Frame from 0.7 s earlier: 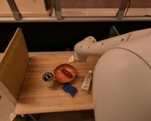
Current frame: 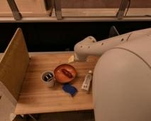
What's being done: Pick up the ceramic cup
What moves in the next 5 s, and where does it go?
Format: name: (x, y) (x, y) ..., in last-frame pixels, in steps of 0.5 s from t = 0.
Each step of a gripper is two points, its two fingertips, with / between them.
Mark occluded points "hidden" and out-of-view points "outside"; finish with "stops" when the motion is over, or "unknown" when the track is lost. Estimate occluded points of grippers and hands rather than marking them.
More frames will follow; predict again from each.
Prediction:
robot's right gripper: (70, 63)/(85, 61) (70, 63)/(85, 61) (70, 63)/(85, 61) (70, 63)/(85, 62) (61, 64)/(76, 60) (54, 69)/(68, 63) (49, 74)/(62, 65) (48, 77)/(59, 67) (49, 76)/(60, 67) (52, 73)/(62, 63) (50, 71)/(61, 61)

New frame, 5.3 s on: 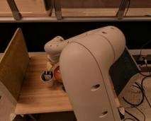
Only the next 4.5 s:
white ceramic cup: (47, 79) (47, 79) (47, 79) (47, 79) (47, 79) (47, 79) (47, 79) (46, 79) (46, 78) (45, 75)
robot's right gripper: (49, 71)/(59, 60) (44, 71)/(54, 59) (45, 71)/(55, 60) (46, 70)/(56, 59) (49, 69)/(59, 58) (51, 71)/(61, 61) (49, 72)/(59, 63) (45, 76)/(55, 67) (45, 76)/(50, 71) (47, 71)/(48, 70)

